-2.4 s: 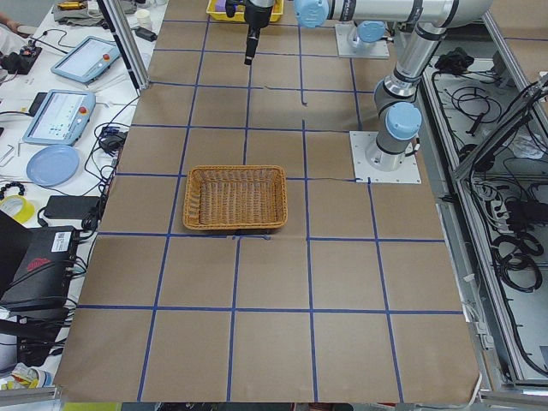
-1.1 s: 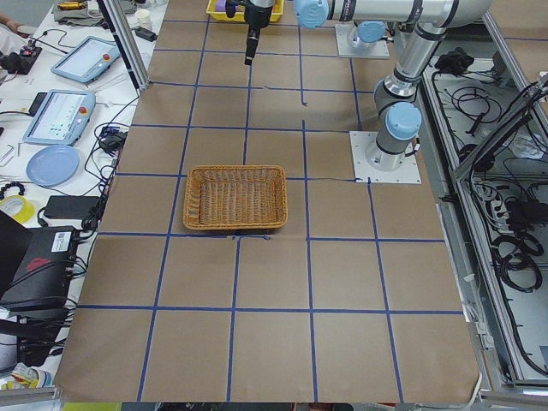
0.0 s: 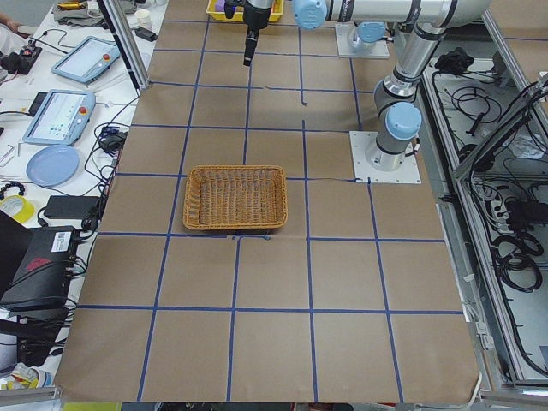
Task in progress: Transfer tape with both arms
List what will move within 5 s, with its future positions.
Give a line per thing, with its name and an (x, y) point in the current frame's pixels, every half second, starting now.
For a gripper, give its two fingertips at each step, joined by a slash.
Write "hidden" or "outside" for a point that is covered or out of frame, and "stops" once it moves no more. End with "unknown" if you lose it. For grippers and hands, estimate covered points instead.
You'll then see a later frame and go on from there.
robot's right gripper: outside outside outside outside outside outside outside outside (250, 3)/outside (249, 6)/outside (247, 5)/(244, 2)

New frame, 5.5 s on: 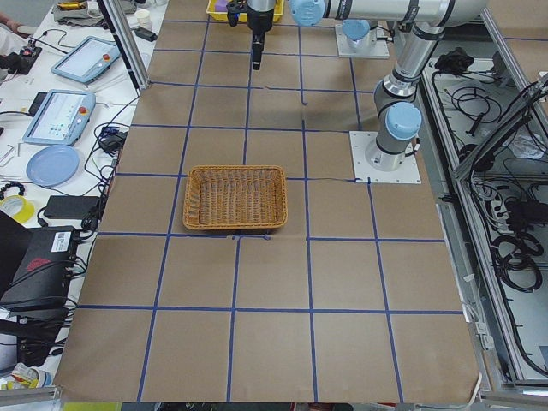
yellow tape roll: hidden hidden hidden (247, 48) (277, 76) (284, 83) stops
robot's left gripper: (256, 71)/(258, 54) (257, 71)/(258, 55) (257, 71)/(258, 55) (257, 71)/(258, 55) (257, 71)/(258, 54) (256, 71)/(258, 54) (255, 71)/(256, 55) (254, 68)/(255, 52) (272, 70)/(274, 55) (280, 88)/(281, 75) (285, 98)/(285, 85)
robot's right gripper: outside outside (228, 33)/(227, 30) (258, 70)/(258, 67) (284, 89)/(284, 86) (285, 91)/(285, 84) (266, 65)/(265, 51) (254, 19)/(253, 6) outside outside outside

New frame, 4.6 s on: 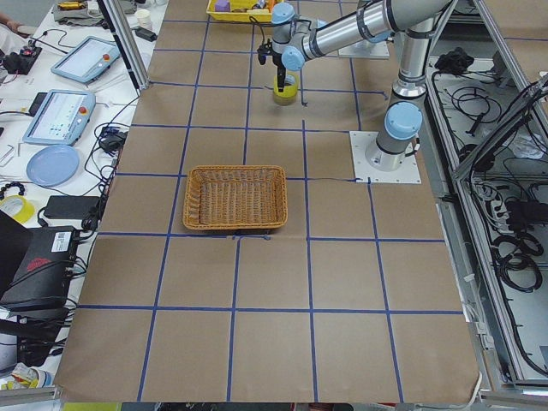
yellow tape roll: (286, 85) (286, 85) (286, 84) (285, 80) (271, 88) (256, 96) (242, 121) (235, 161) (234, 176) (234, 191) (234, 195)
robot's left gripper: (280, 92)/(281, 78) (286, 99)/(286, 85) (289, 96)/(288, 87) (285, 89)/(285, 86) (268, 85)/(268, 81) (252, 93)/(252, 89) (247, 138)/(247, 134) (230, 177)/(230, 172) (226, 197)/(227, 192) (232, 202)/(233, 197) (221, 191)/(226, 171)

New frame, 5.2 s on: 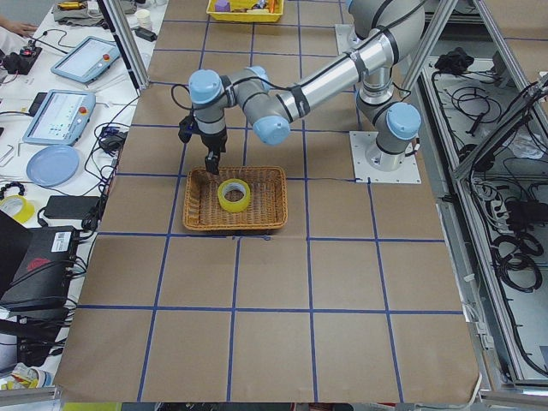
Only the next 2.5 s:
robot's left gripper: (216, 168)/(222, 148) (219, 108)/(223, 91) (238, 72)/(240, 55) (253, 62)/(256, 45) stops

